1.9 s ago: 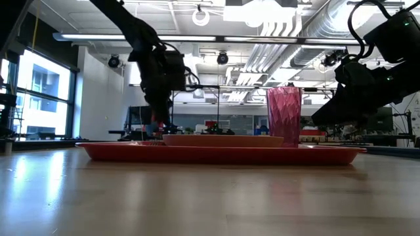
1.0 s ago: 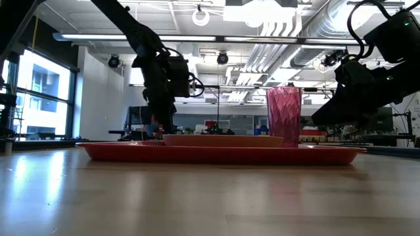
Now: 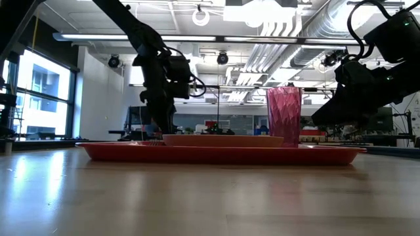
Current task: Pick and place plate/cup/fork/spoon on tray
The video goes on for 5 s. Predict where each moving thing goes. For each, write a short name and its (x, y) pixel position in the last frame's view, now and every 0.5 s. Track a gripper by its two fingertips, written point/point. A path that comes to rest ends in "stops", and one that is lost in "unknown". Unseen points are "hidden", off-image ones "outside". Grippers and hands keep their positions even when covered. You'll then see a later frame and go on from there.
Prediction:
robot's left gripper: (168, 135)/(167, 134) (165, 145)/(163, 145) (160, 146)/(159, 146) (159, 145)/(158, 146) (168, 136)/(167, 136) (166, 130)/(166, 129) (147, 129)/(147, 128) (151, 81)/(152, 75) (128, 80)/(127, 73) (111, 90)/(110, 84) (112, 87)/(111, 81)
robot's right gripper: (312, 118)/(313, 123) (312, 118)/(313, 123) (312, 118)/(313, 123) (312, 118)/(313, 123) (312, 118)/(313, 123) (312, 118)/(313, 123) (312, 118)/(313, 123) (303, 99)/(304, 104) (284, 42)/(284, 47) outside/(289, 2) (327, 12)/(324, 19)

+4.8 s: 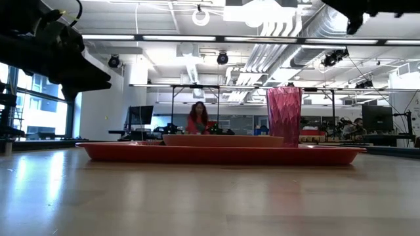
robot's right gripper: outside (328, 42)/(325, 48) (330, 60)/(325, 64) stops

